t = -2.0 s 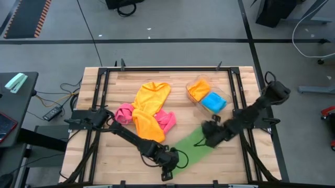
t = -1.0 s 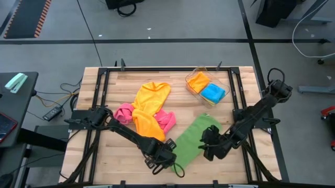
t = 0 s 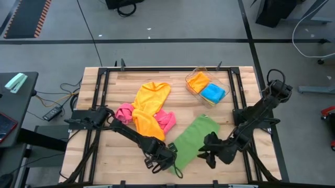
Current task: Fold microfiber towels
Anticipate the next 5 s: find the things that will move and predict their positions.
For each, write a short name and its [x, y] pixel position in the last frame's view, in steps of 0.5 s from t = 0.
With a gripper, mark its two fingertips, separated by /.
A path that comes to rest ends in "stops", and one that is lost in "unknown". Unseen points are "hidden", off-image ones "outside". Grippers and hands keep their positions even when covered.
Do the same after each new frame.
green microfiber towel: [193, 142] [197, 140] [198, 139] [199, 138] stops
robot's left gripper: [165, 159]/[164, 159] [175, 154]/[175, 154] [183, 148]/[183, 148] [185, 144]/[185, 144] [188, 139]/[187, 139] [190, 137]/[189, 140] [190, 133]/[186, 140] [184, 140]/[178, 147] [179, 141]/[173, 146] [180, 140]/[178, 142] [180, 143]/[180, 143]
robot's right gripper: [198, 156]/[199, 150] [198, 163]/[199, 156] [192, 162]/[194, 155] [201, 161]/[203, 155] [201, 160]/[203, 155] [201, 160]/[203, 155] [203, 157]/[205, 151] [201, 155]/[203, 148] [200, 156]/[201, 150] [198, 159]/[200, 153] [199, 161]/[200, 154]

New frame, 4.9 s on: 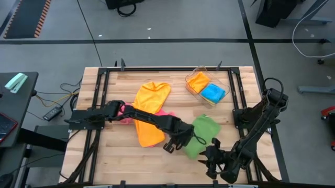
robot's left gripper: [180, 143]/[180, 143] [182, 143]/[181, 143] [182, 143]/[181, 143] [182, 142]/[181, 143] [183, 143]/[182, 145] [182, 143]/[178, 151] [181, 145]/[178, 152] [178, 150]/[176, 154] [181, 150]/[179, 156] [184, 149]/[181, 159] [185, 148]/[182, 159]
robot's right gripper: [198, 160]/[200, 154] [195, 158]/[198, 147] [190, 160]/[193, 150] [190, 153]/[192, 145] [193, 150]/[194, 149] [195, 152]/[195, 152] [196, 155]/[196, 154] [198, 156]/[198, 156] stops

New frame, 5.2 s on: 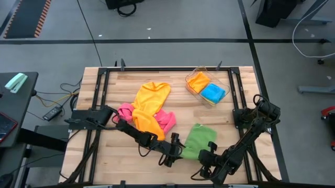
green microfiber towel: [198, 142] [199, 143] [192, 154] [189, 158] [189, 157] stops
robot's left gripper: [185, 147]/[183, 158] [187, 152]/[186, 153] [183, 167]/[183, 167] [181, 167]/[181, 168] [181, 159]/[181, 160] [181, 155]/[181, 157] [182, 151]/[183, 157] [182, 152]/[182, 158] [177, 148]/[178, 156] [183, 149]/[183, 157] [181, 150]/[181, 156]
robot's right gripper: [197, 158]/[198, 158] [198, 159]/[198, 159] [198, 168]/[198, 168] [196, 167]/[196, 166] [196, 159]/[196, 158] [197, 161]/[198, 155] [200, 158]/[201, 152] [205, 154]/[206, 149] [201, 156]/[202, 149] [195, 153]/[197, 147] [196, 155]/[197, 149]

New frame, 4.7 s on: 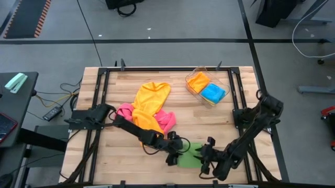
robot's left gripper: [181, 149]/[182, 155] [181, 150]/[181, 156] [181, 150]/[181, 156] [181, 150]/[181, 157] [182, 154]/[183, 162] [174, 160]/[174, 166] [168, 158]/[167, 162] [169, 155]/[169, 159] stops
robot's right gripper: [194, 156]/[196, 150] [198, 151]/[199, 146] [198, 148]/[199, 143] [199, 148]/[199, 144] [199, 146]/[200, 142] [197, 148]/[198, 141] [194, 145]/[195, 137] [190, 151]/[190, 144] [189, 152]/[189, 146] [190, 150]/[190, 149] [190, 144]/[190, 144]

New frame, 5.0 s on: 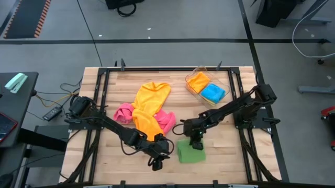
green microfiber towel: [191, 151] [192, 143] [193, 136] [198, 113] [203, 96] [209, 89] [212, 91] stops
robot's left gripper: [170, 154]/[170, 158] [170, 155]/[169, 158] [170, 155]/[169, 158] [170, 153]/[170, 157] [169, 151]/[169, 155] [168, 151]/[168, 154] [168, 151]/[168, 154] [168, 150]/[167, 153] [167, 150]/[167, 153] [166, 151]/[166, 153] [164, 152]/[164, 154]
robot's right gripper: [190, 144]/[190, 144] [192, 141]/[192, 141] [192, 132]/[192, 132] [195, 105]/[195, 105] [205, 90]/[205, 90] [211, 85]/[211, 85] [214, 87]/[215, 86] [215, 89]/[217, 86] [214, 86]/[217, 82] [220, 101]/[223, 97] [219, 101]/[223, 97]

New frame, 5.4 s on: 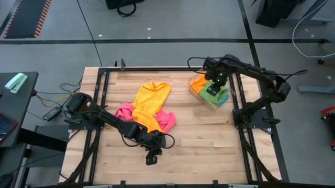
green microfiber towel: [214, 93] [215, 93] [220, 98] [220, 98] [220, 98] [223, 100] stops
clear plastic container: [210, 90] [210, 90] [214, 92] [214, 92] [214, 92] [216, 94] stops
small folded orange towel: [202, 84] [202, 84] [204, 87] [204, 87] [205, 87] [207, 89] stops
robot's left gripper: [162, 153]/[162, 155] [161, 152]/[161, 153] [160, 152]/[160, 153] [158, 152]/[158, 153] [154, 150]/[154, 151] [154, 150]/[153, 151] [151, 149]/[151, 150] [148, 146]/[148, 148] [163, 137]/[163, 146] [158, 134]/[159, 140] [161, 136]/[161, 137]
robot's right gripper: [215, 92]/[218, 88] [210, 87]/[213, 83] [222, 97]/[225, 93] [221, 99]/[224, 95] [224, 98]/[227, 94] [227, 108]/[230, 104] [221, 94]/[225, 89] [207, 94]/[210, 90] [203, 103]/[206, 99] [203, 110]/[206, 105] [203, 117]/[206, 112]

